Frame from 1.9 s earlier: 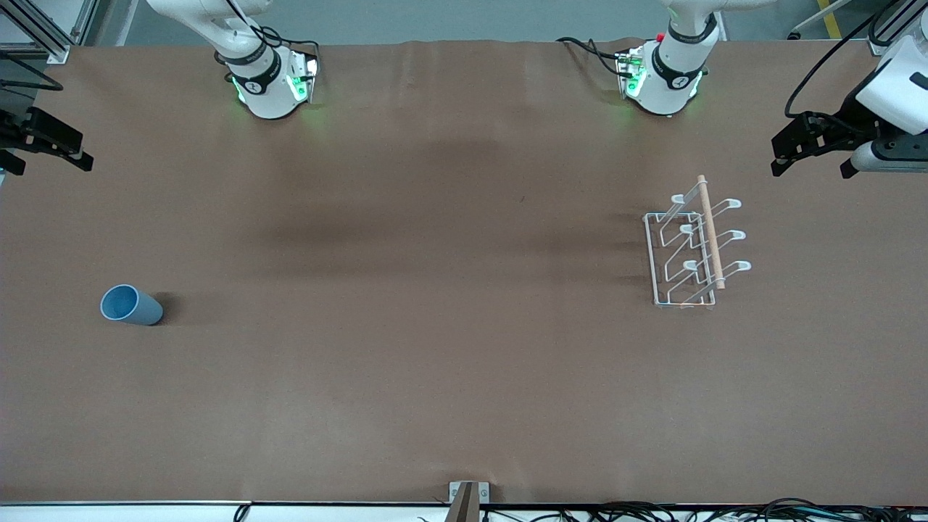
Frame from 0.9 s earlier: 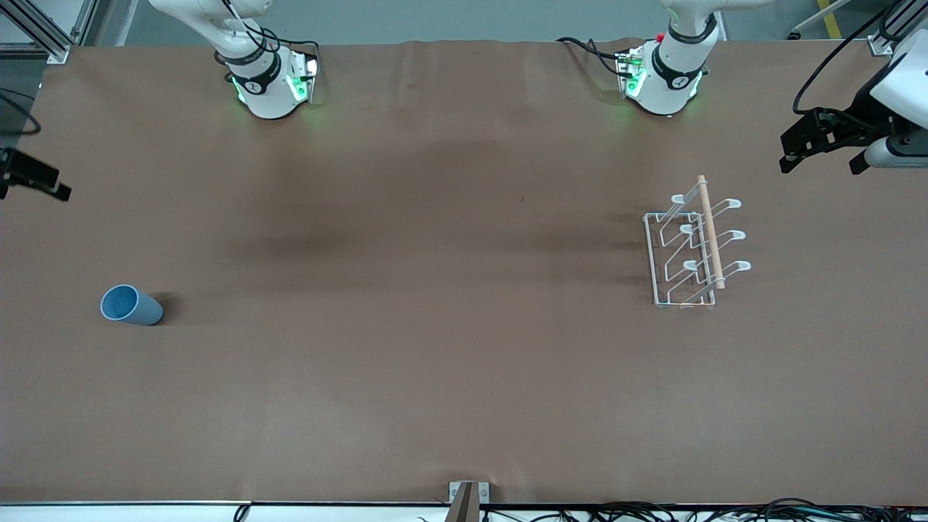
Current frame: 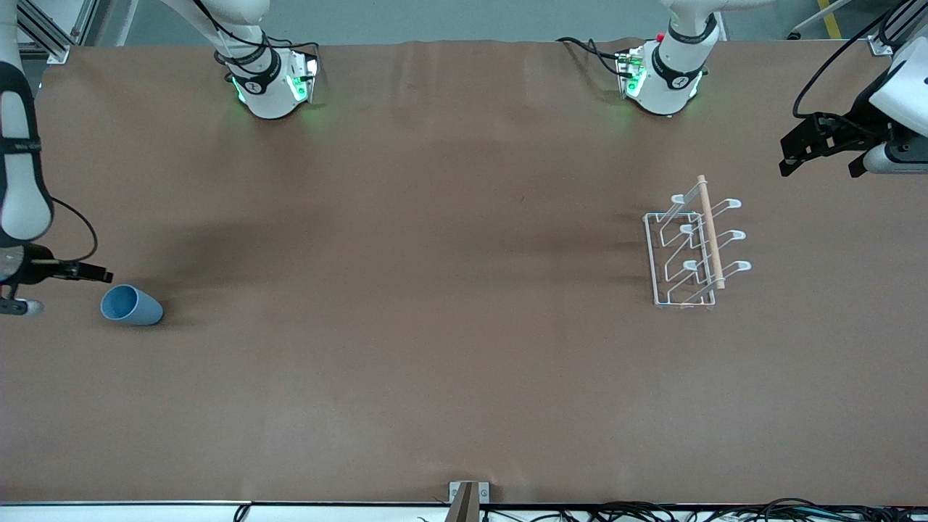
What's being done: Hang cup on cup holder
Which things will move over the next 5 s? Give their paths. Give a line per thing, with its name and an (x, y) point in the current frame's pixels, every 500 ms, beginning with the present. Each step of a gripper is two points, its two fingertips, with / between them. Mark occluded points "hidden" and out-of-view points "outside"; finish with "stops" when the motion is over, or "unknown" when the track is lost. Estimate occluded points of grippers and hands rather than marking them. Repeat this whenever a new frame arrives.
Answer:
blue cup: (130, 304) (128, 309) (125, 311) (125, 310) (138, 302) (157, 278) (267, 235) (376, 194) (455, 173) (494, 177) (492, 186)
robot's left gripper: (785, 172)/(849, 172) (785, 172)/(849, 173) (785, 172)/(849, 173) (785, 172)/(849, 173) (785, 172)/(849, 173) (785, 172)/(849, 173) (785, 172)/(849, 173) (785, 172)/(850, 173) (760, 168)/(823, 173) (610, 129)/(666, 152) (502, 123)/(543, 159)
robot's right gripper: (67, 271)/(106, 274) (93, 286)/(127, 288) (105, 290)/(121, 290) (104, 294)/(120, 295) (118, 295)/(120, 295) (136, 276)/(138, 276) (238, 237)/(240, 237) (364, 193)/(365, 192) (463, 171)/(463, 170) (480, 176)/(480, 176) (477, 186)/(478, 185)

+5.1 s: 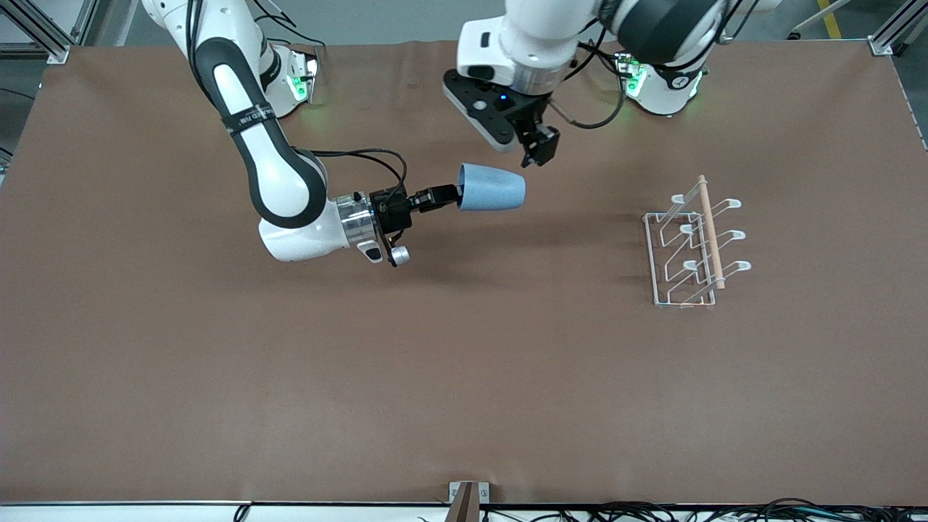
blue cup: (492, 188) (492, 188) (492, 188) (492, 188) (492, 188) (492, 188) (535, 191) (629, 218) (675, 233) (710, 246) (713, 252)
robot's left gripper: (490, 125)/(525, 163) (483, 137)/(502, 179) (483, 149)/(496, 192) (486, 164)/(496, 207) (490, 170)/(499, 212) (491, 179)/(499, 213) (531, 177)/(540, 211) (626, 203)/(640, 237) (717, 219)/(732, 254) (726, 237)/(738, 270) (718, 241)/(730, 273)
robot's right gripper: (477, 186)/(478, 186) (478, 186)/(478, 186) (478, 187)/(478, 186) (478, 186)/(479, 186) (478, 187)/(479, 186) (478, 187)/(479, 186) (470, 194)/(475, 191) (418, 241)/(432, 239) (272, 271)/(299, 264) (143, 247)/(184, 236) (14, 215)/(75, 206)

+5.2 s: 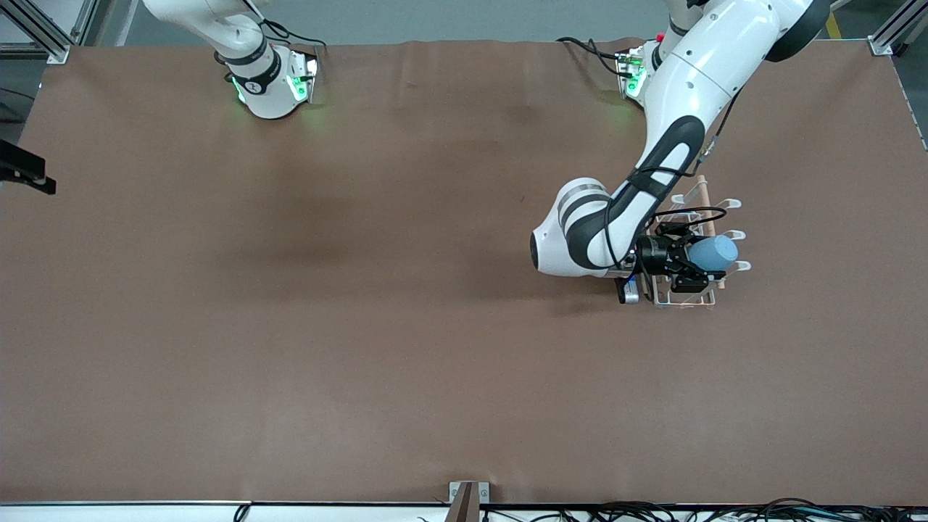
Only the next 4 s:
blue cup: (709, 254) (677, 270) hidden hidden hidden hidden (673, 274) stops
robot's left gripper: (715, 242)/(726, 273) (707, 241)/(722, 277) (710, 246)/(734, 281) (747, 259)/(798, 288) (798, 232)/(872, 255) (819, 181)/(909, 194) (814, 184)/(891, 198) (767, 165)/(833, 172) (755, 168)/(818, 169)
robot's right gripper: outside/(54, 185) outside/(44, 135) outside/(59, 138) outside/(58, 144) outside/(63, 145) outside/(62, 149) stops

